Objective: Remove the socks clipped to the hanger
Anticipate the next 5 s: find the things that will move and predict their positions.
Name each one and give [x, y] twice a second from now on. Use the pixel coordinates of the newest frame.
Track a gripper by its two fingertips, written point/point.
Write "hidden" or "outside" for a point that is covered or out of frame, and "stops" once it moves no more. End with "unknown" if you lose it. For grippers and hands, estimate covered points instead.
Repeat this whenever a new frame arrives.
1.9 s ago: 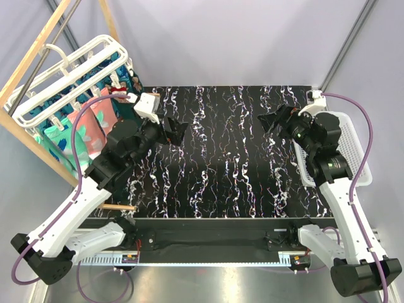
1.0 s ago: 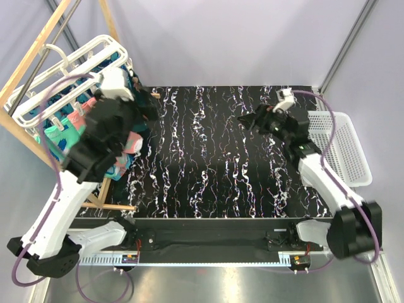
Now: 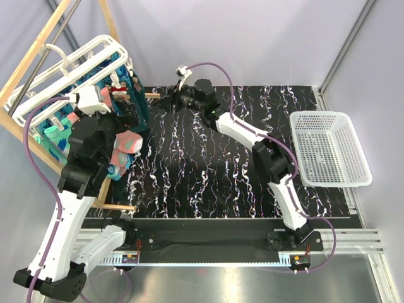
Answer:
dark green reindeer sock: [140, 98] [138, 98] [137, 95] [138, 96] [139, 95] [138, 94] [138, 93] [150, 92] [154, 94] [153, 97] [151, 100]
robot's left gripper: [108, 109]/[133, 104] [114, 108]/[139, 104] [116, 108]/[140, 104] [117, 102]/[140, 99] [111, 100]/[137, 96] [109, 103]/[135, 99] [111, 104]/[136, 100] [109, 85]/[130, 78] [123, 81]/[143, 75] [123, 75]/[143, 67] [124, 78]/[141, 69]
robot's right gripper: [155, 104]/[161, 99] [147, 105]/[152, 99] [138, 115]/[145, 106] [150, 116]/[150, 116] [143, 104]/[150, 96] [136, 109]/[145, 99] [136, 109]/[138, 106] [151, 105]/[151, 105] [151, 110]/[151, 110] [147, 112]/[147, 112] [148, 115]/[148, 115]

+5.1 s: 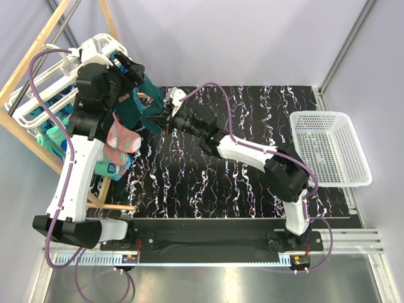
dark green reindeer sock: [151, 101] [150, 103] [149, 103] [148, 102] [149, 102] [151, 103] [152, 104] [152, 103] [152, 103] [153, 102] [162, 103]
robot's left gripper: [124, 75]/[141, 66] [125, 74]/[141, 65] [120, 73]/[134, 63] [117, 71]/[131, 61] [114, 72]/[129, 61] [120, 70]/[137, 59] [122, 70]/[138, 60] [118, 68]/[132, 59] [123, 65]/[131, 59] [127, 61]/[127, 61] [126, 60]/[127, 60]
robot's right gripper: [147, 117]/[147, 117] [148, 121]/[148, 121] [148, 122]/[148, 122] [148, 122]/[148, 122] [150, 119]/[150, 119] [151, 120]/[151, 120] [151, 120]/[151, 120] [152, 118]/[152, 118] [152, 118]/[152, 118] [152, 118]/[152, 118] [159, 112]/[159, 112]

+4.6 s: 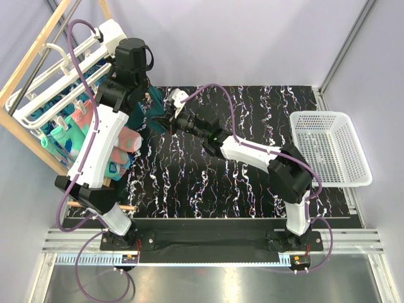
dark green reindeer sock: [153, 102] [166, 104] [179, 103] [205, 95] [243, 90] [294, 111] [314, 136] [314, 148] stops
robot's left gripper: [126, 61]/[127, 60] [127, 60]/[127, 60] [126, 60]/[127, 60] [125, 63]/[131, 60] [127, 76]/[149, 69] [140, 113]/[161, 111] [135, 124]/[156, 124] [114, 110]/[135, 108] [92, 109]/[113, 106] [96, 123]/[115, 124] [92, 126]/[112, 127]
robot's right gripper: [153, 117]/[153, 117] [165, 108]/[165, 108] [182, 100]/[182, 100] [229, 80]/[229, 80] [234, 85]/[234, 85] [312, 94]/[312, 94] [326, 126]/[338, 132] [281, 94]/[295, 100] [189, 108]/[199, 104] [140, 119]/[151, 109] [124, 126]/[138, 113]

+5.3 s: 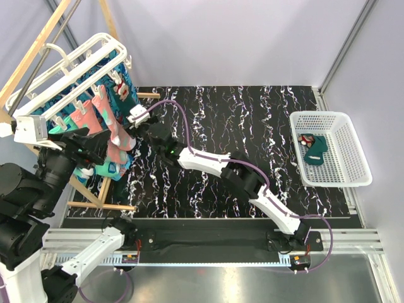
dark green reindeer sock: [126, 102] [126, 100] [134, 100] [137, 102] [140, 105] [141, 106] [142, 106] [143, 106] [143, 106] [144, 107] [147, 110]
robot's left gripper: [89, 127]/[109, 129] [82, 112]/[103, 109] [102, 90]/[125, 84] [106, 82]/[127, 73] [105, 82]/[122, 72] [107, 80]/[122, 71] [109, 81]/[121, 73] [105, 78]/[117, 70] [105, 77]/[116, 70] [106, 82]/[118, 73] [112, 74]/[113, 74]
robot's right gripper: [126, 121]/[140, 111] [140, 118]/[140, 118] [143, 108]/[143, 108] [150, 108]/[150, 108] [153, 113]/[153, 113] [153, 115]/[153, 115] stops

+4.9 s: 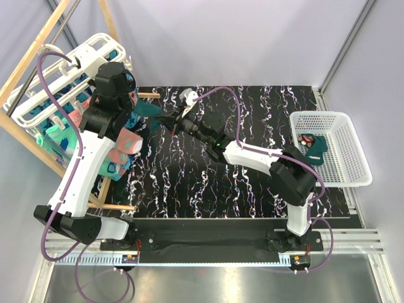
dark green reindeer sock: [144, 107] [168, 127] [198, 109] [283, 112] [315, 140] [317, 148] stops
pink sock with mint spots: [115, 124] [115, 123] [115, 123] [115, 123] [115, 123] [114, 122] [113, 121] [113, 121] [112, 119] [110, 115] [110, 115]
robot's left gripper: [111, 75]/[113, 73] [112, 74]/[113, 73] [108, 85]/[127, 72] [129, 100]/[153, 94] [145, 121]/[167, 123] [131, 122]/[154, 124] [116, 119]/[141, 121] [103, 122]/[130, 121] [93, 126]/[121, 125] [84, 134]/[112, 132] [82, 129]/[110, 126]
robot's right gripper: [156, 116]/[156, 116] [157, 116]/[157, 116] [191, 95]/[191, 95] [299, 90]/[299, 90] [320, 129]/[332, 133] [255, 96]/[275, 98] [175, 114]/[191, 105] [135, 122]/[149, 108] [109, 135]/[120, 122] [120, 131]/[120, 131] [112, 146]/[124, 132]

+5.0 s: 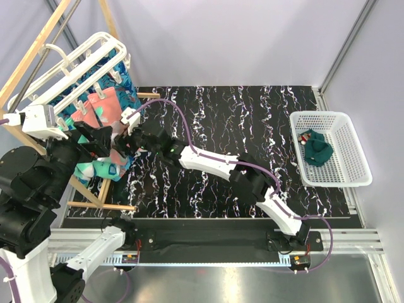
pink sock with mint spots: [110, 116] [107, 115] [109, 115] [109, 114] [109, 111] [112, 110] [120, 110] [129, 114] [131, 119] [133, 123] [133, 124]
robot's left gripper: [82, 129]/[110, 126] [73, 130]/[102, 127] [73, 131]/[102, 127] [80, 130]/[108, 125] [82, 130]/[110, 126] [77, 130]/[105, 125] [83, 114]/[111, 106] [89, 107]/[113, 96] [88, 104]/[110, 91] [87, 102]/[106, 89] [91, 100]/[107, 89]
robot's right gripper: [112, 146]/[124, 131] [109, 137]/[116, 129] [119, 142]/[119, 142] [111, 146]/[123, 129] [109, 138]/[123, 122] [123, 135]/[124, 134] [126, 131]/[126, 131] [127, 135]/[127, 135] [132, 141]/[132, 141] [135, 146]/[135, 146] [135, 147]/[135, 147]

